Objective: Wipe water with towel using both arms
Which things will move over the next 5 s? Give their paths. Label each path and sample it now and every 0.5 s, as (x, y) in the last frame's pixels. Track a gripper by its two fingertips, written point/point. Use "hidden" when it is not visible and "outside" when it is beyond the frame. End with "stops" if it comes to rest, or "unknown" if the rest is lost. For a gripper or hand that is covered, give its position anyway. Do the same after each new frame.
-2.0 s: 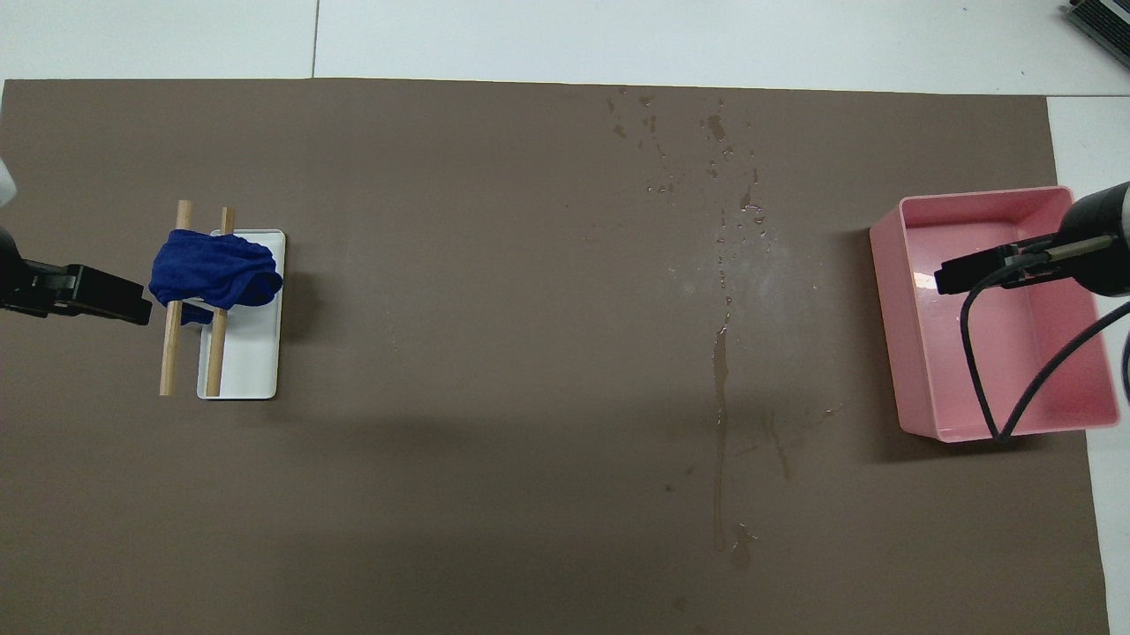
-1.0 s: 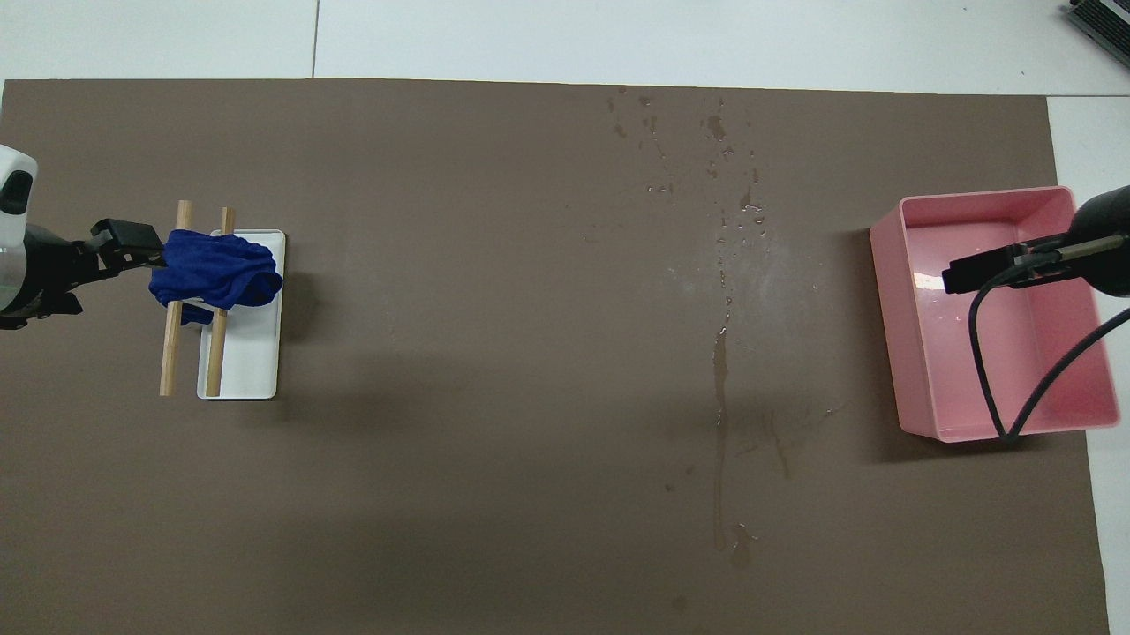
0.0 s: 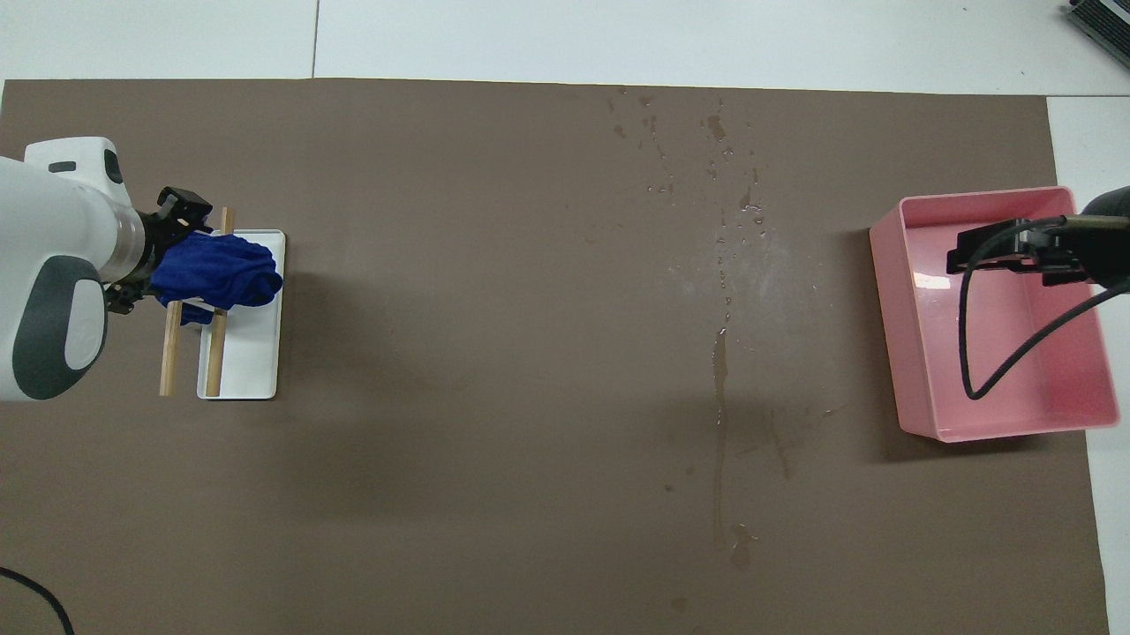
blue towel: (215, 272) (217, 275) (213, 265) (267, 233) (383, 248) (457, 268) (538, 287) (565, 290) (570, 286) (577, 289) (588, 306)
robot's left gripper: (203, 239)/(159, 295) (189, 261)/(175, 278) (175, 246)/(165, 258) (222, 200)/(214, 215) (365, 215)/(360, 234) (481, 249)/(476, 266) (522, 247)/(518, 265) (565, 263)/(561, 282) (567, 253)/(565, 273) (570, 253)/(568, 275) (533, 213)/(514, 300)
robot's right gripper: (992, 291)/(916, 251) (876, 292)/(833, 214) (764, 274)/(758, 179) (669, 313)/(664, 224) (598, 316)/(602, 230) (575, 312)/(585, 227) (565, 313)/(580, 228) (561, 314)/(575, 232) (564, 285)/(565, 255) (570, 276)/(570, 266) (579, 285)/(577, 275)

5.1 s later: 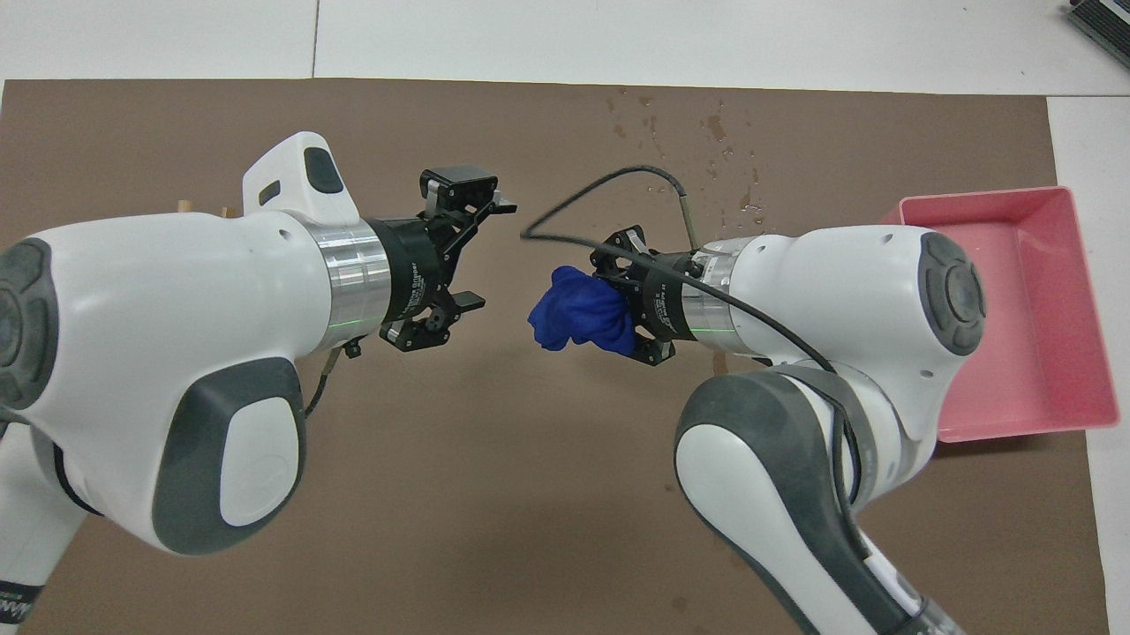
blue towel: (591, 312) (707, 372) (794, 354) (778, 341) (744, 333) (724, 332) (711, 337) (717, 343) (730, 373) (722, 399) (706, 431)
robot's left gripper: (509, 203)/(486, 292) (380, 233)/(314, 282) (252, 269)/(157, 276) (202, 304)/(107, 298) (172, 313)/(77, 311) (148, 315)/(54, 307) stops
robot's right gripper: (593, 302)/(590, 293) (698, 349)/(691, 344) (810, 337)/(802, 336) (772, 314)/(764, 313) (715, 307)/(708, 305) (704, 318)/(697, 316) (686, 324)/(685, 324) (699, 332)/(699, 332) (711, 365)/(711, 365) (702, 398)/(702, 398) (688, 428)/(688, 428)

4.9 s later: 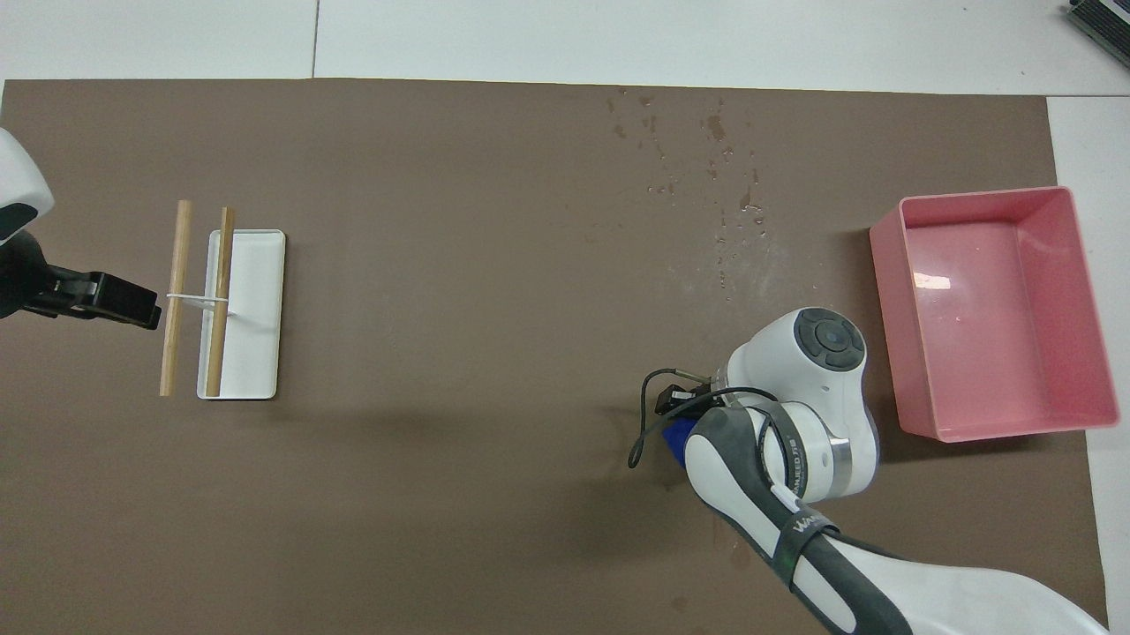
blue towel: (706, 429) (707, 444) (737, 433) (766, 401) (772, 372) (779, 331) (827, 300) (885, 281) (1031, 303) (1065, 317) (1013, 303)
robot's right gripper: (689, 425)/(689, 425) (687, 436)/(687, 436) (711, 421)/(711, 421) (762, 350)/(762, 350) (772, 314)/(772, 314) (783, 280)/(783, 280) (820, 259)/(820, 259) (900, 251)/(900, 251) (1078, 277)/(1078, 277) outside (1049, 280)/(1043, 283)

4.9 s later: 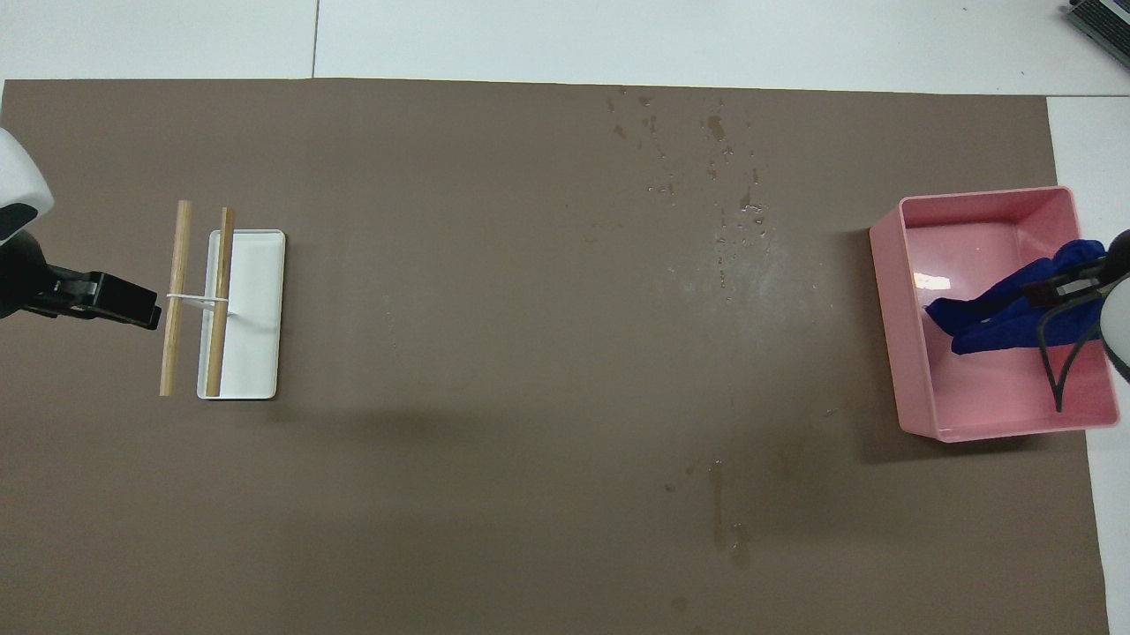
blue towel: (1021, 303) (966, 300) stops
robot's right gripper: (1051, 280)/(1049, 281) (1090, 259)/(1034, 282) outside/(1053, 285) (1058, 266)/(969, 279) (1039, 288)/(946, 296) (1042, 304)/(947, 310) (1046, 300)/(949, 306) (1080, 308)/(976, 315) (1059, 301)/(955, 311) stops

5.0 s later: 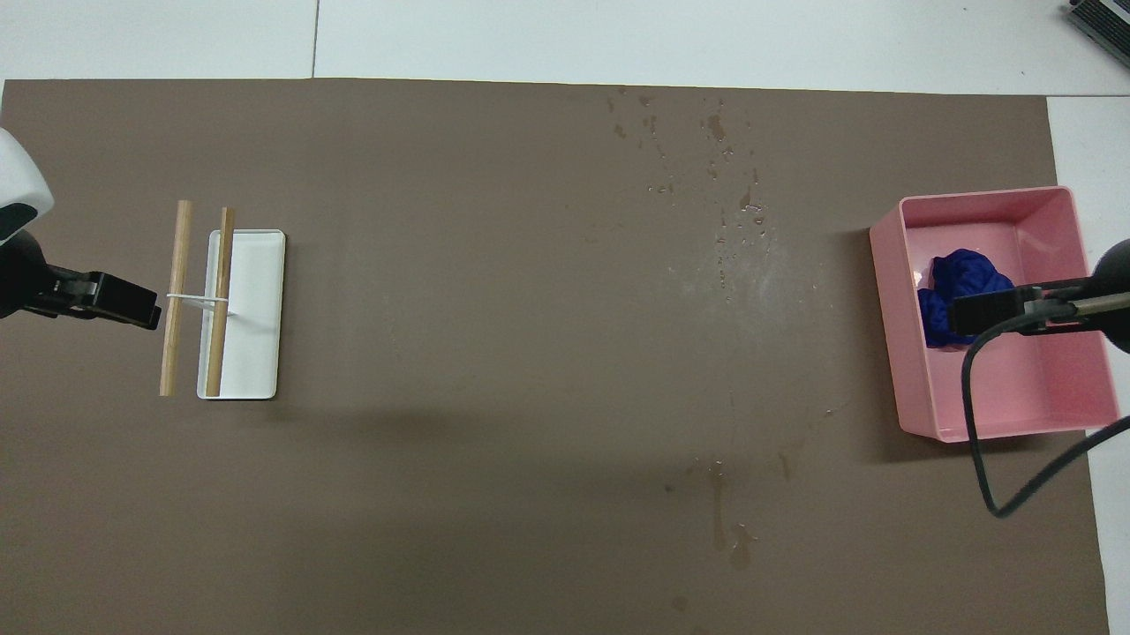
robot's right gripper: (1060, 309)/(954, 318) (1059, 310)/(955, 319) (1076, 296)/(969, 303) (1053, 291)/(951, 297) (1063, 299)/(961, 303) (1062, 306)/(961, 305) (1088, 307)/(987, 301) (1093, 305)/(992, 299) (1092, 301)/(991, 296) (1089, 296)/(991, 291) unknown

